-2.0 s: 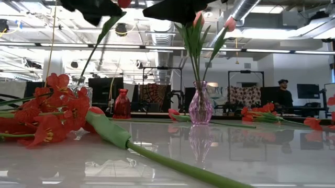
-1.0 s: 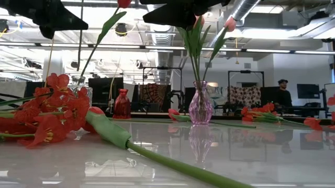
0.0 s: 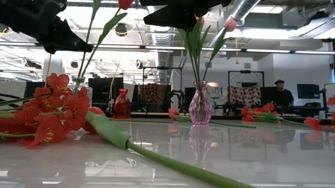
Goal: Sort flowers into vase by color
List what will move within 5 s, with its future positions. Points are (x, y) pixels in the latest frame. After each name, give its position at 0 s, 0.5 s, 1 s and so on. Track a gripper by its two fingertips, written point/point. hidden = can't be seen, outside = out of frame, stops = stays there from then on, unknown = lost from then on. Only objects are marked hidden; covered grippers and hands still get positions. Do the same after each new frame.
red tulip with long leaf: (100, 44) (101, 45) (99, 43) (96, 38) stops
red tulip: (88, 36) (89, 43) (93, 47) (98, 48) stops
red tulip: (203, 121) (203, 121) (203, 121) (203, 121) (203, 121) (203, 121) (203, 121) (202, 121) (229, 103) (234, 59) (238, 24)
robot's left gripper: (92, 49)/(92, 49) (94, 57)/(94, 57) (93, 57)/(95, 56) (89, 41)/(88, 35) (84, 36)/(79, 28) (84, 32)/(79, 24) (84, 31)/(79, 23) (84, 31)/(78, 23) (81, 13)/(74, 3) (73, 2)/outside outside
robot's right gripper: (142, 2)/(146, 21) (142, 2)/(146, 22) (142, 2)/(146, 22) (143, 4)/(147, 25) (205, 85)/(210, 92) (225, 106)/(236, 106) (220, 127)/(231, 125) (235, 130)/(235, 130) (241, 103)/(241, 103) (247, 64)/(247, 64) (255, 24)/(255, 24)

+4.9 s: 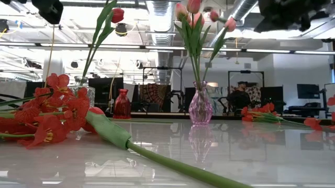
red tulip: (238, 24) hidden hidden hidden hidden hidden hidden hidden (78, 9) (78, 16) (75, 16)
robot's left gripper: outside outside outside outside outside outside outside outside (82, 5)/(82, 5) (86, 24)/(86, 24) (82, 12)/(82, 12)
robot's right gripper: (255, 31)/(255, 31) outside outside outside outside outside outside outside outside/(155, 7) (143, 11)/(155, 19) (144, 17)/(155, 23)

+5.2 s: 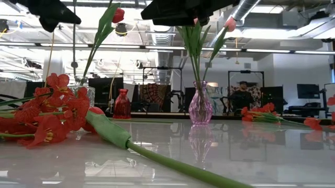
red tulip: (74, 21) (77, 19) (80, 23) (86, 33) (93, 41) (95, 42) stops
robot's left gripper: (81, 22)/(81, 22) (83, 19)/(83, 19) (86, 24)/(86, 24) (92, 39)/(92, 39) (96, 49)/(96, 49) (93, 47)/(93, 44) (85, 36)/(83, 31) (73, 48)/(71, 43) (70, 57)/(68, 54) stops
robot's right gripper: (144, 17)/(155, 23) (144, 18)/(155, 24) (144, 18)/(156, 24) (144, 17)/(156, 24) (145, 18)/(156, 25) (145, 19)/(156, 25) (145, 18)/(156, 24) (146, 76)/(159, 77) (143, 112)/(158, 111) (145, 111)/(159, 111) (142, 117)/(157, 117)

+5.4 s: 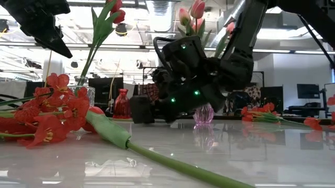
red tulip: (125, 120) (123, 120) (121, 120) (111, 120) (109, 121) (109, 121) (110, 120) (125, 98) (161, 51) hidden hidden
robot's left gripper: (71, 57)/(68, 54) (71, 57)/(68, 54) (71, 57)/(68, 54) (71, 57)/(68, 54) (71, 57)/(68, 54) (71, 57)/(68, 54) (71, 57)/(68, 54) (68, 58)/(65, 55) (67, 57)/(64, 53) (75, 34)/(70, 27) outside
robot's right gripper: (139, 115)/(154, 114) (140, 119)/(154, 121) (134, 125)/(146, 127) (126, 101)/(136, 104) (129, 112)/(139, 112) (136, 130)/(147, 129) (143, 132)/(143, 132) (152, 94)/(152, 94) (183, 52)/(183, 52) (193, 34)/(193, 34) outside

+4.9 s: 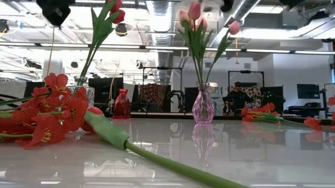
robot's left gripper: (74, 4)/outside outside outside outside outside outside outside outside outside (82, 10)/(82, 10) (75, 17)/(75, 17)
robot's right gripper: outside outside outside outside outside outside outside outside outside outside/(129, 1) outside/(129, 1)

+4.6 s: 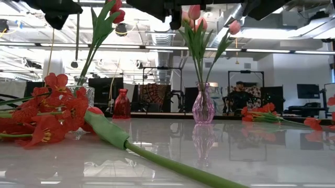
red tulip: (79, 8) (72, 10) (76, 13) (77, 17) (79, 23) (80, 30) (80, 40) (80, 44) (78, 47) (76, 48) (74, 49)
robot's left gripper: (82, 11)/(82, 11) (76, 19)/(76, 19) (80, 24)/(80, 24) (81, 29)/(81, 29) (82, 36)/(82, 36) (82, 44)/(82, 44) (82, 56)/(82, 56) (82, 58)/(82, 56) (80, 60)/(79, 54) (62, 62)/(59, 54) (49, 73)/(43, 65)
robot's right gripper: outside/(129, 1) outside/(130, 2) outside/(130, 2) outside/(130, 2) outside/(130, 2) outside/(130, 2) outside/(129, 4) outside/(129, 5) outside/(129, 5) outside/(129, 7) outside/(128, 11)

